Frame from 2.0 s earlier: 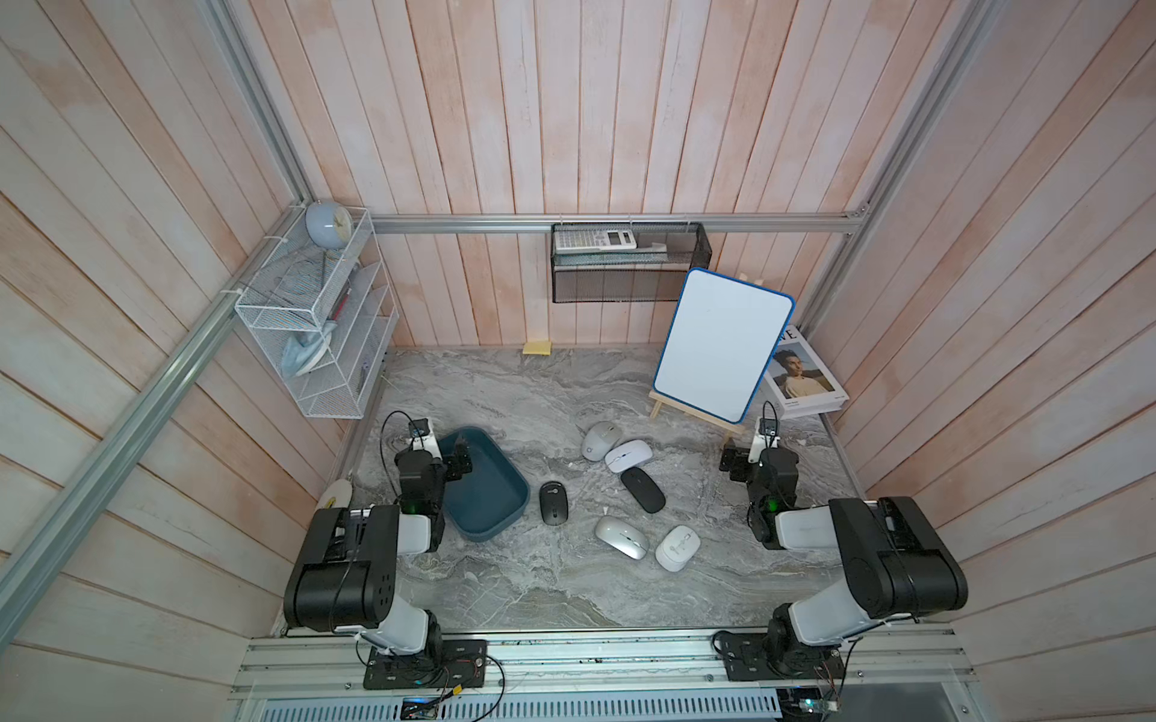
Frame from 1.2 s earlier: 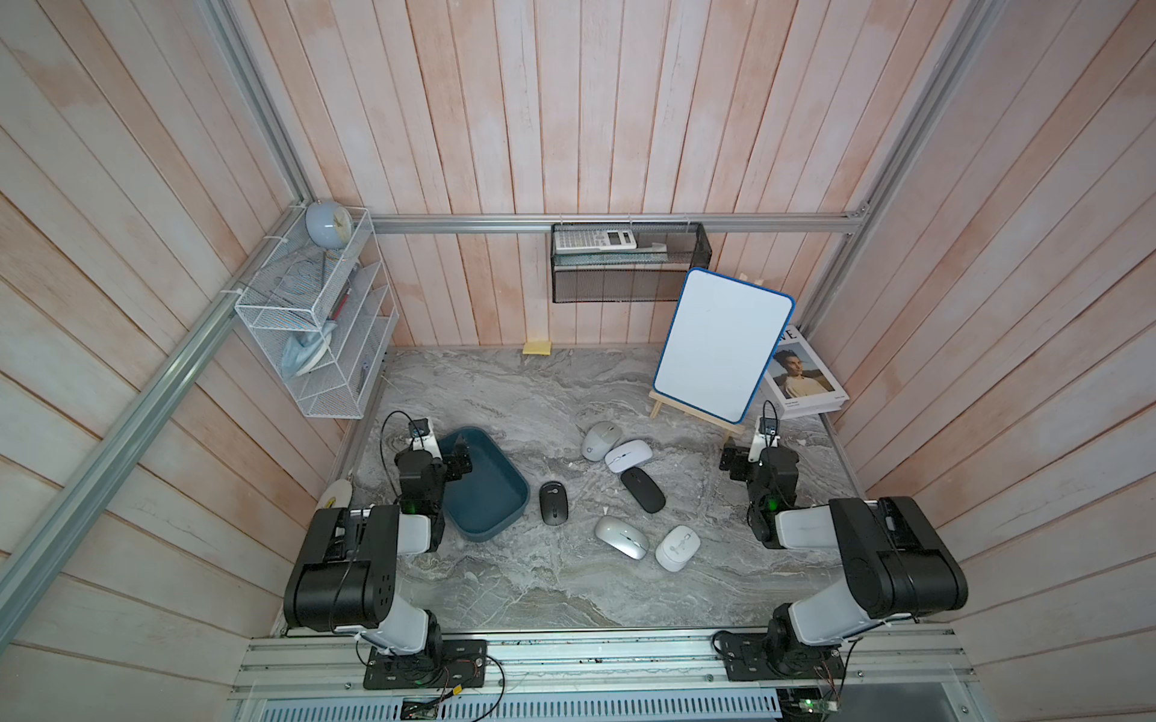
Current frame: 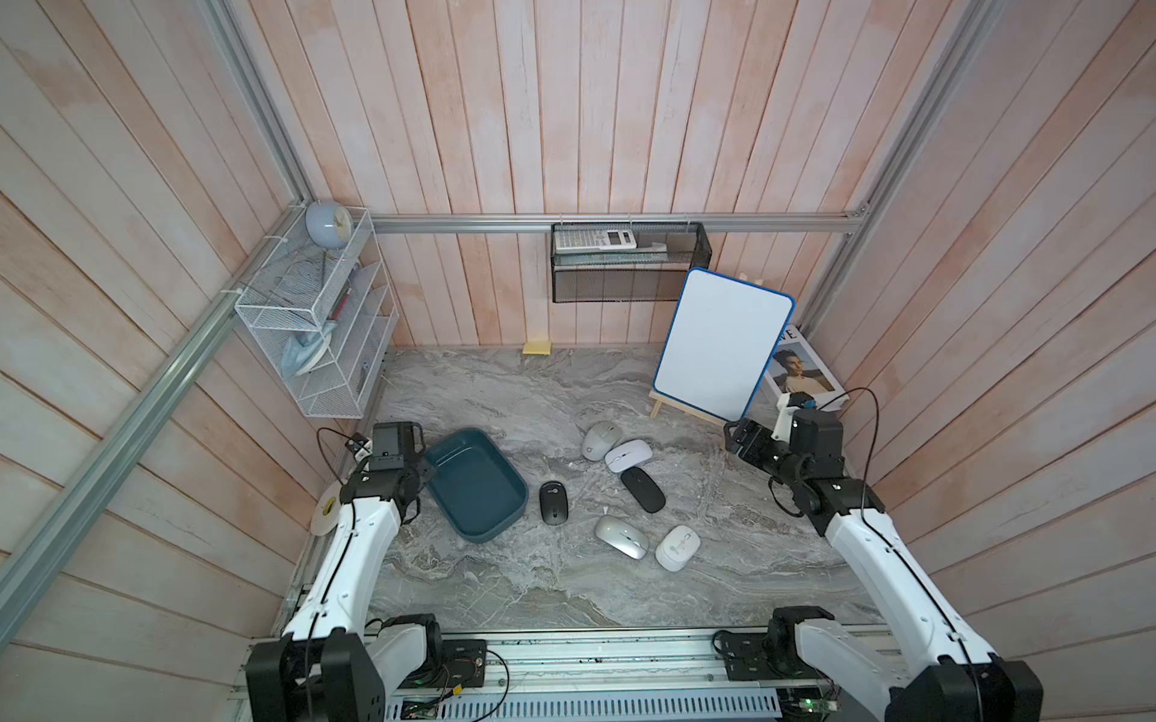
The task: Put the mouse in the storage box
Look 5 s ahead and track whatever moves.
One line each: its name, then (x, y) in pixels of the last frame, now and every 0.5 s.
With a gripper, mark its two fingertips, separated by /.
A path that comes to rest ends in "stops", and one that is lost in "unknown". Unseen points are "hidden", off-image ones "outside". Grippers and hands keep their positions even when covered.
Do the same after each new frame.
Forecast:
teal storage box: (475, 482) (475, 482) (509, 473) (540, 467) stops
white mouse: (677, 549) (677, 549) (677, 549) (677, 549) (677, 549) (677, 549) (679, 550) (680, 552) (680, 536) (668, 504) (612, 460)
rounded black mouse: (553, 502) (553, 502) (571, 506) (593, 510) stops
robot's left gripper: (402, 487)/(418, 468) (435, 504)/(445, 492) (469, 491)/(472, 489) (504, 474)/(507, 473) (489, 474)/(530, 462) (454, 462)/(501, 445) (420, 476)/(471, 454) (415, 484)/(467, 464) (407, 485)/(461, 466) (418, 496)/(469, 477) (454, 515)/(497, 490)
robot's right gripper: (726, 426)/(758, 443) (706, 454)/(741, 467) (707, 456)/(742, 468) (707, 456)/(743, 469) (707, 483)/(745, 496) (676, 519)/(722, 537) (663, 540)/(708, 561) (664, 547)/(698, 565) (666, 547)/(693, 563) (660, 501)/(690, 511) (588, 456)/(617, 456)

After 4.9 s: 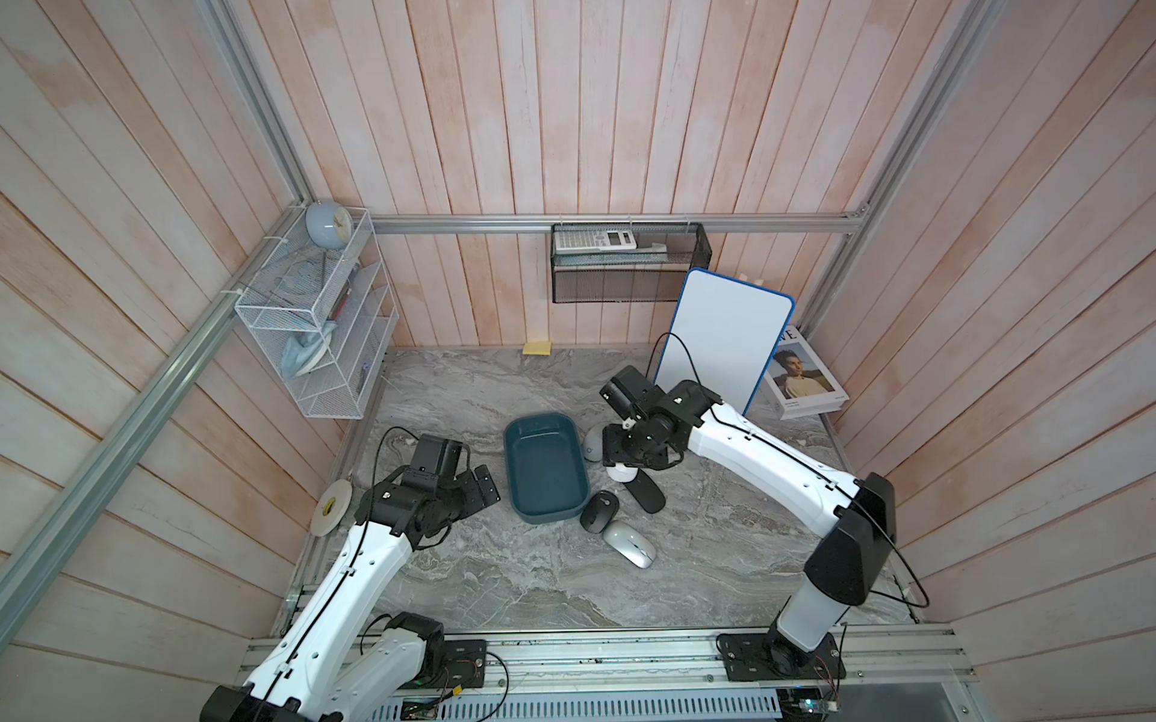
white mouse: (625, 460) (562, 458) (556, 454) stops
robot's left gripper: (449, 510)/(494, 487) (471, 535)/(507, 506) (476, 538)/(510, 508) (476, 538)/(510, 508) (476, 539)/(510, 509) (476, 539)/(510, 509) (476, 536)/(510, 507) (472, 532)/(508, 504) stops
robot's right gripper: (605, 458)/(635, 460) (543, 461)/(571, 456) (536, 468)/(562, 463) (541, 448)/(566, 445) (543, 452)/(568, 448) (536, 452)/(571, 446) (529, 401)/(569, 391) (623, 510)/(659, 479) (615, 560)/(645, 527) (614, 570)/(640, 534) (620, 565)/(638, 540)

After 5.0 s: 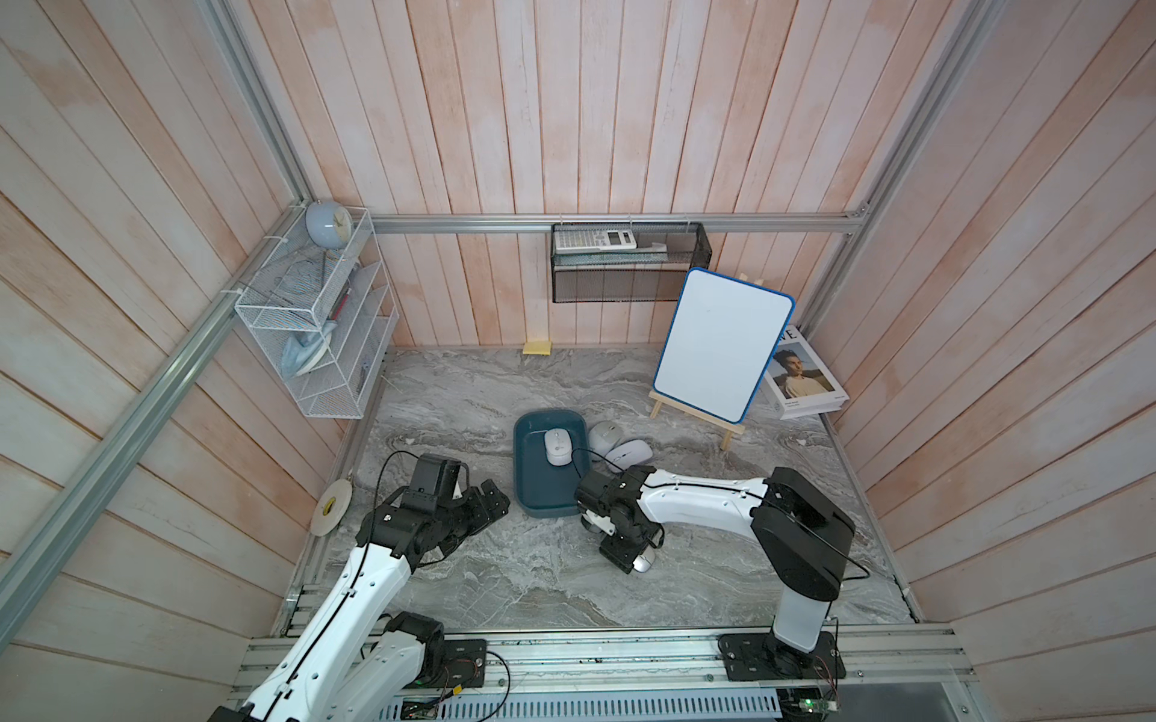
silver mouse: (629, 549) (632, 551) (632, 533) (603, 476) (573, 475) (566, 478) stops
robot's right gripper: (620, 565)/(638, 540) (622, 563)/(639, 540) (624, 550)/(643, 528) (584, 468)/(606, 450) (554, 471)/(578, 457) (547, 483)/(573, 472) (551, 492)/(577, 484) (553, 492)/(579, 486) (546, 490)/(580, 484) (536, 454)/(573, 447) (609, 450)/(653, 436)

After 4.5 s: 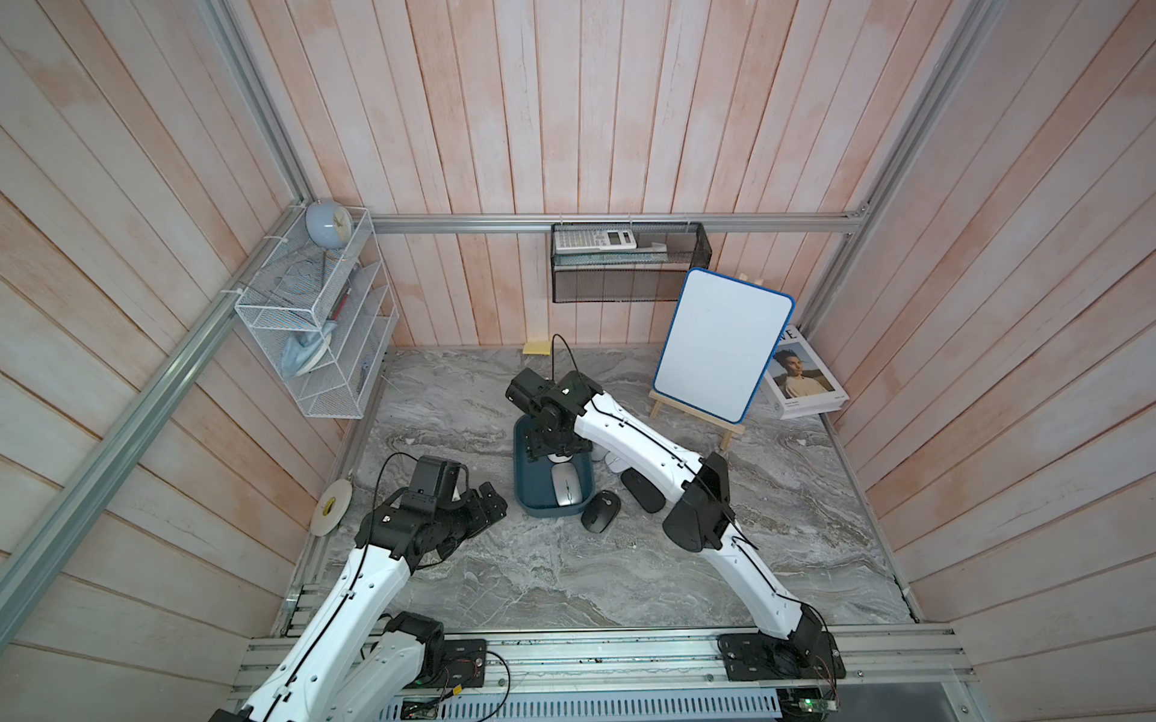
flat black mouse: (643, 489) (643, 489) (643, 489) (643, 489) (644, 489) (638, 490) (622, 490) (608, 491) (597, 492) stops
robot's left gripper: (466, 532)/(505, 504) (467, 532)/(505, 504) (472, 528)/(510, 502) (495, 529)/(534, 512) (495, 530)/(535, 516) (495, 531)/(536, 517) (502, 526)/(542, 511) (535, 484)/(558, 464) (561, 475)/(573, 461) (571, 479)/(578, 471) (573, 480)/(578, 475)
robot's right gripper: (536, 454)/(573, 447) (609, 451)/(654, 436) (631, 491)/(669, 472) (628, 506)/(662, 486) (632, 502)/(660, 488) (634, 498)/(655, 487) (622, 483)/(644, 469) (589, 499)/(606, 477) (583, 504)/(598, 482) stops

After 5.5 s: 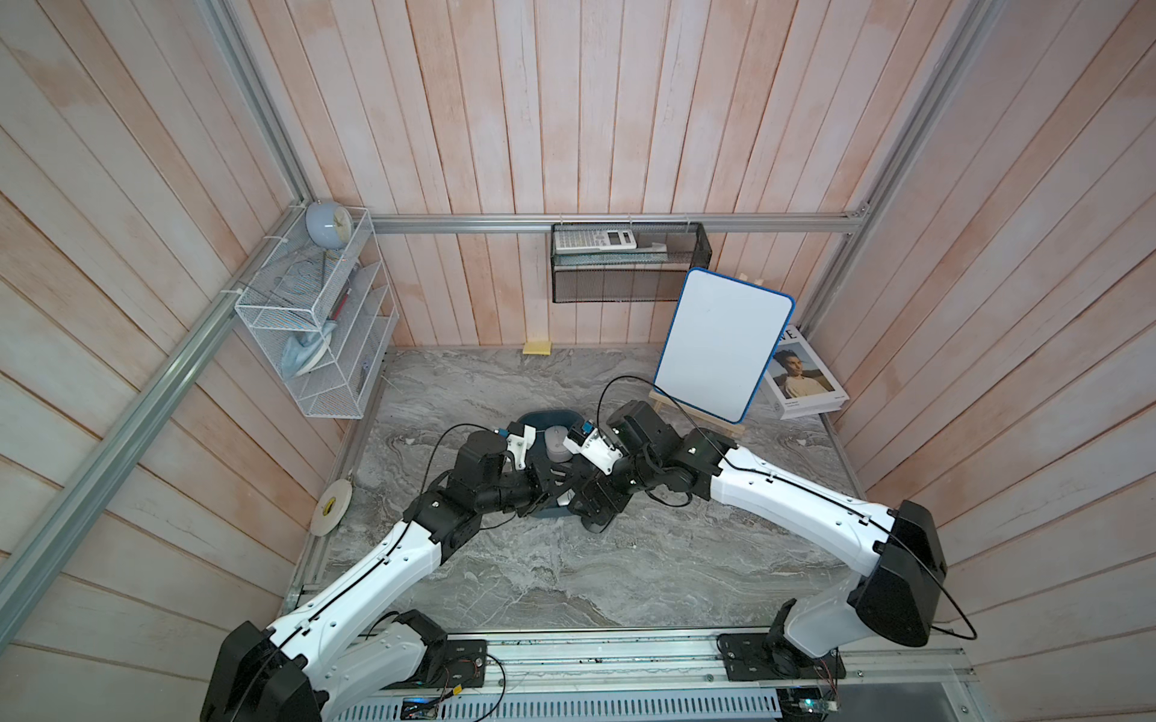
flat black mouse: (585, 493) (555, 480) (534, 445) (530, 447) (533, 445) (533, 447) stops
robot's left gripper: (574, 481)/(579, 476) (537, 469)/(542, 463) (519, 425)/(526, 421) (523, 433)/(530, 429) (526, 431)/(533, 427) (529, 430)/(536, 427) (521, 433)/(540, 425) (516, 397)/(536, 389) (505, 469)/(527, 457) (499, 504)/(521, 491) (496, 505)/(519, 492)
robot's right gripper: (569, 509)/(594, 476) (600, 494)/(628, 467) (610, 496)/(638, 470) (608, 498)/(636, 473) (606, 499)/(634, 474) (606, 500)/(633, 475) (604, 501)/(632, 476) (612, 489)/(647, 471) (618, 486)/(662, 493) (601, 488)/(639, 500) (594, 489)/(630, 503)

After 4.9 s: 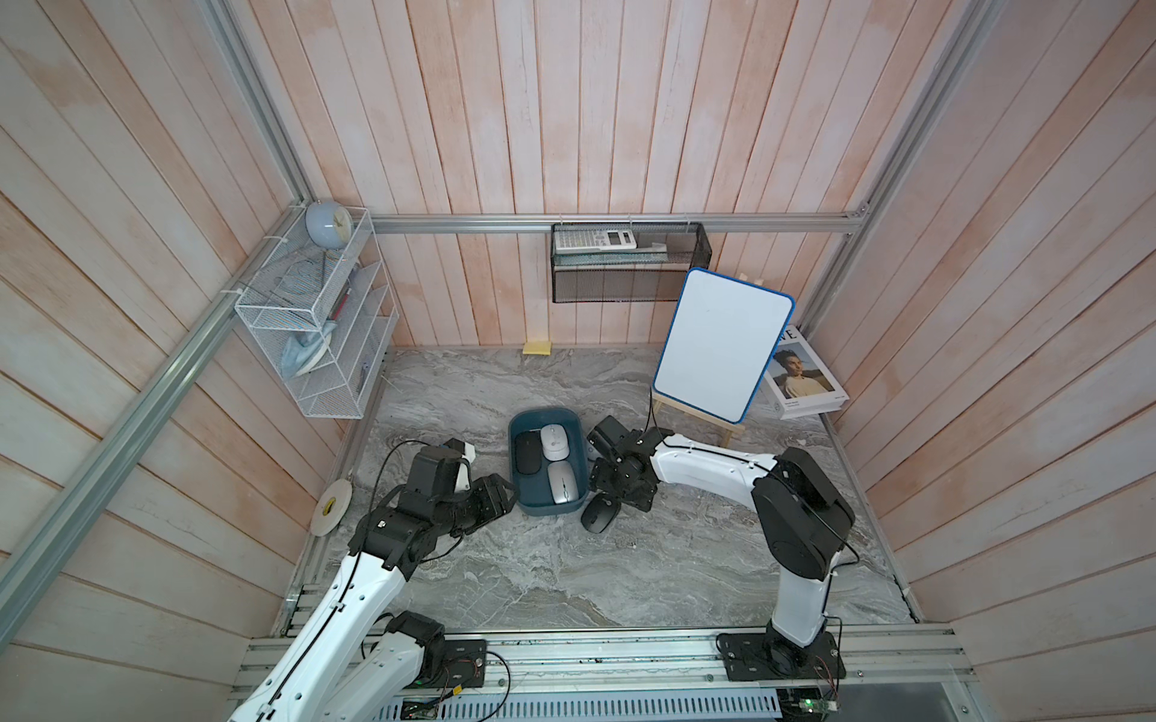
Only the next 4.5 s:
rounded black mouse: (600, 511) (600, 512) (600, 511) (604, 504) (608, 498) (604, 499) (599, 503) (594, 506) (573, 495) (548, 481)
robot's left gripper: (497, 504)/(519, 492) (495, 508)/(518, 496) (495, 509)/(518, 496) (495, 510)/(518, 498) (504, 504)/(530, 490) (539, 488)/(567, 470) (576, 503)/(600, 492) (592, 509)/(604, 504) (591, 511)/(601, 506) (543, 470)/(552, 463)
robot's right gripper: (596, 487)/(632, 501) (579, 498)/(616, 509) (587, 508)/(620, 516) (596, 508)/(624, 509) (597, 502)/(622, 491) (597, 527)/(611, 502) (593, 536)/(602, 508) (592, 535)/(602, 507) (590, 541)/(605, 498) (606, 527)/(625, 482)

